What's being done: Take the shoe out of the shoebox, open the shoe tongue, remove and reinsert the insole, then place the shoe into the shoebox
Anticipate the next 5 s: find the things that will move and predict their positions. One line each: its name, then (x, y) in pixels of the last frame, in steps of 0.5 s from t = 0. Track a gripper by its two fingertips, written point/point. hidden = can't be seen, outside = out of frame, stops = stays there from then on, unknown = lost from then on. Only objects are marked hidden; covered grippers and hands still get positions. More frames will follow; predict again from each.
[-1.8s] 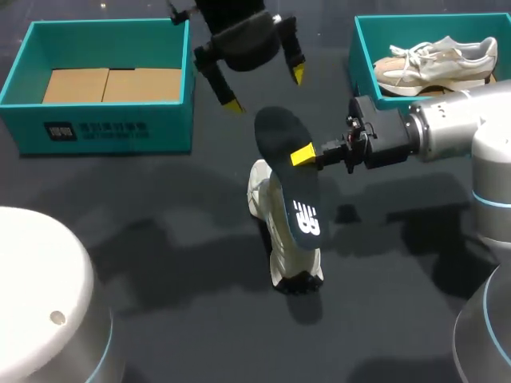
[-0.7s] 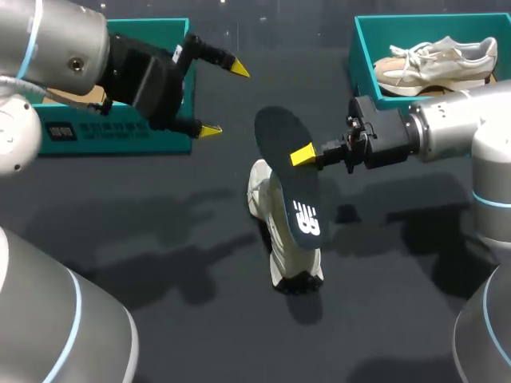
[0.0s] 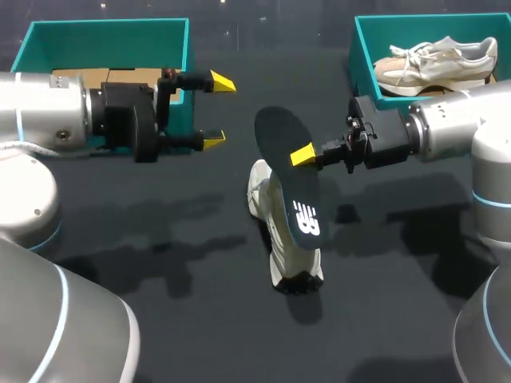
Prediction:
black and blue insole: (293, 174) (293, 174) (292, 174) (291, 175) (289, 176) (290, 178) (287, 179) (277, 195) (259, 198) (270, 210) (268, 206)
robot's left gripper: (233, 92)/(224, 135) (236, 108)/(235, 144) (261, 123)/(256, 159) (275, 139)/(273, 152) (284, 144)/(283, 151) (288, 148)/(288, 150) (288, 148)/(287, 150) (275, 163)/(275, 166) (259, 166)/(259, 168) (274, 186)/(273, 189) (270, 189)/(269, 192)
robot's right gripper: (291, 162)/(291, 164) (291, 162)/(291, 164) (291, 162)/(291, 164) (290, 163)/(290, 164) (287, 164)/(287, 165) (288, 163)/(288, 165) (300, 165)/(301, 175) (318, 166)/(319, 176) (334, 180)/(331, 174) (362, 216)/(356, 193) (374, 230)/(368, 201)

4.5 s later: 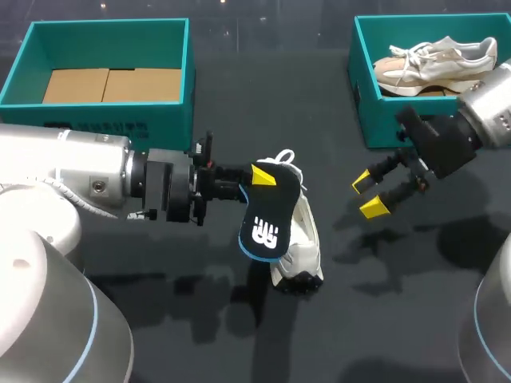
black and blue insole: (270, 210) (268, 206) (266, 202) (264, 198) (271, 205) (284, 213) (292, 218) (297, 222) (301, 222) (305, 221) (307, 222)
robot's left gripper: (274, 186)/(273, 189) (270, 189)/(269, 192) (269, 202)/(268, 206) (266, 211)/(266, 215) (273, 219)/(274, 222) (289, 223)/(289, 226) (298, 223)/(298, 226) (304, 224)/(304, 227) (307, 223)/(307, 227) (313, 226)/(313, 229) (314, 225)/(314, 228)
robot's right gripper: (362, 216)/(356, 193) (374, 230)/(368, 201) (366, 249)/(360, 214) (361, 264)/(352, 224) (358, 272)/(348, 231) (351, 262)/(340, 222) (342, 256)/(331, 217) (337, 259)/(326, 220) (333, 260)/(322, 222) stops

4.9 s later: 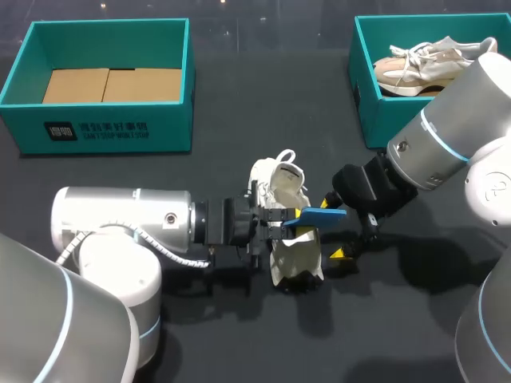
black and blue insole: (308, 221) (304, 225) (299, 227) (295, 226) (296, 225) (298, 229) (298, 227) (298, 224) (297, 221) stops
robot's left gripper: (314, 225)/(314, 228) (310, 227)/(310, 230) (303, 232)/(303, 235) (297, 230)/(297, 233) (297, 229)/(297, 232) (300, 222)/(301, 234) (306, 219)/(308, 233) (302, 230)/(302, 232) (299, 226)/(299, 229) (305, 218)/(307, 233) (302, 227)/(302, 230)

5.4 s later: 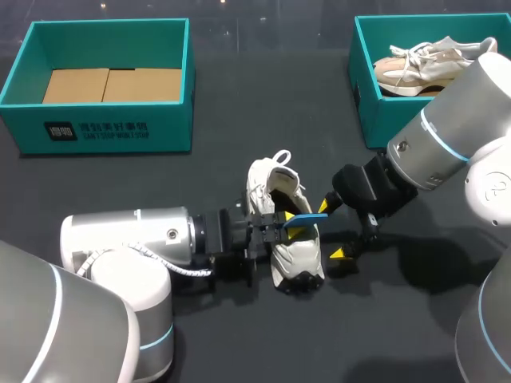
robot's left gripper: (304, 225)/(304, 228) (309, 223)/(309, 226) (299, 224)/(300, 227) (304, 215)/(305, 229) (304, 227)/(304, 230) (298, 220)/(299, 222) (302, 215)/(303, 232) (303, 232)/(303, 234) (301, 224)/(301, 227) (305, 220)/(305, 235) (297, 230)/(297, 233)

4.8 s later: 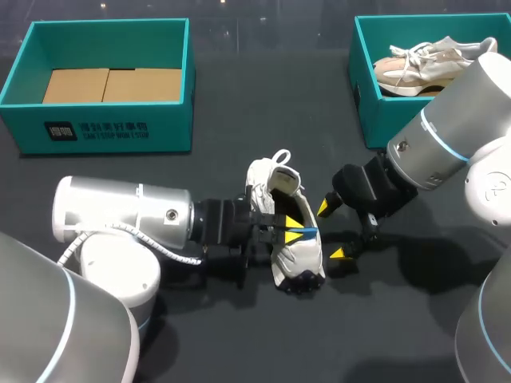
robot's left gripper: (301, 232)/(301, 235) (304, 228)/(304, 231) (301, 217)/(300, 234) (288, 217)/(284, 234) (273, 207)/(267, 224) (255, 195)/(246, 207) (240, 194)/(239, 194) (240, 194)/(240, 194) (254, 200)/(254, 200) (275, 208)/(275, 208) (289, 228)/(289, 228)
robot's right gripper: (333, 259)/(321, 222) (333, 259)/(321, 222) (333, 259)/(321, 222) (335, 258)/(323, 221) (362, 252)/(351, 214) (370, 252)/(359, 213) (402, 250)/(394, 211) (415, 249)/(409, 210) (437, 248)/(431, 208) stops

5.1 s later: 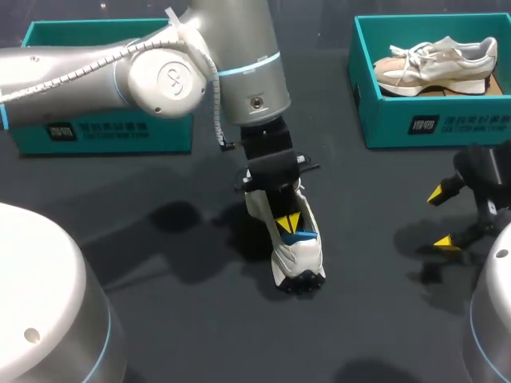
robot's left gripper: (290, 230)/(290, 230) (298, 244)/(298, 244) (292, 230)/(292, 230) (296, 231)/(296, 231) (298, 242)/(298, 242) (296, 252)/(296, 252) (296, 243)/(296, 243) (290, 257)/(290, 257) (295, 247)/(295, 247) (288, 264)/(288, 264) (298, 249)/(298, 249)

